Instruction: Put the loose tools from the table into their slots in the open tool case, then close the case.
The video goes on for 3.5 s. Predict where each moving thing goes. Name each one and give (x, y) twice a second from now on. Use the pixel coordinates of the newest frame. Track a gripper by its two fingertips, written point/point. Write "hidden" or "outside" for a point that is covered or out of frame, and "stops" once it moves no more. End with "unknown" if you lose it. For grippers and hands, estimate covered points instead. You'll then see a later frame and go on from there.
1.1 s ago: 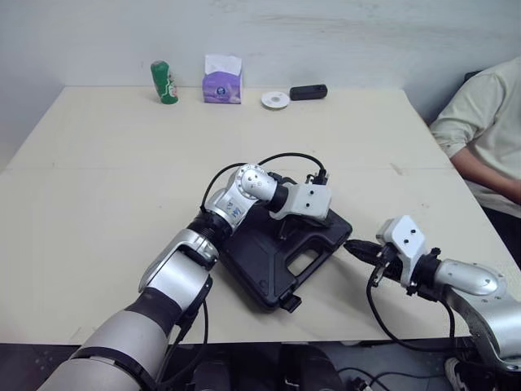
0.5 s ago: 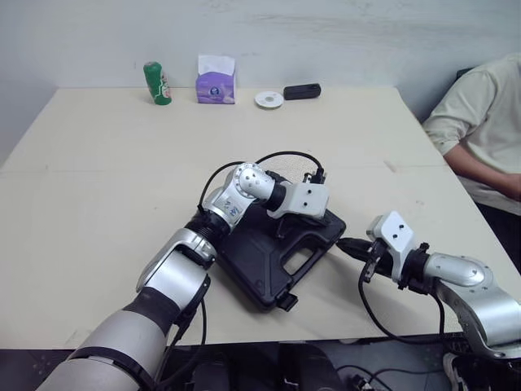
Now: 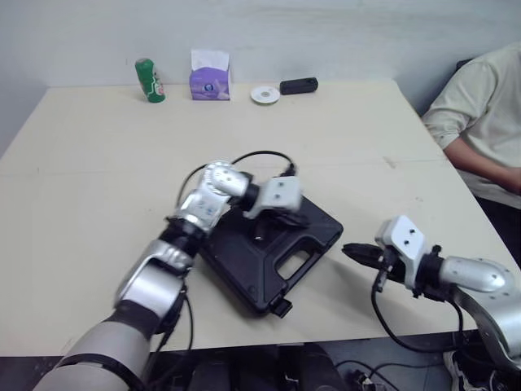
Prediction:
black plastic tool case: (268, 242) (282, 241) (286, 238) (290, 236) (289, 236) (285, 238) (285, 236) (289, 234)
left gripper: (311, 221)/(309, 225) (260, 293)/(257, 297) (272, 285)/(269, 289) (284, 276)/(282, 280) (288, 274)/(285, 278) (286, 275)/(282, 279) (275, 262)/(272, 275) (232, 223)/(232, 269)
right gripper: (343, 246)/(342, 250) (313, 313)/(312, 319) (309, 311)/(308, 317) (304, 310)/(304, 315) (300, 303)/(299, 308) (297, 294)/(296, 299) (315, 280)/(313, 291) (367, 241)/(361, 277)

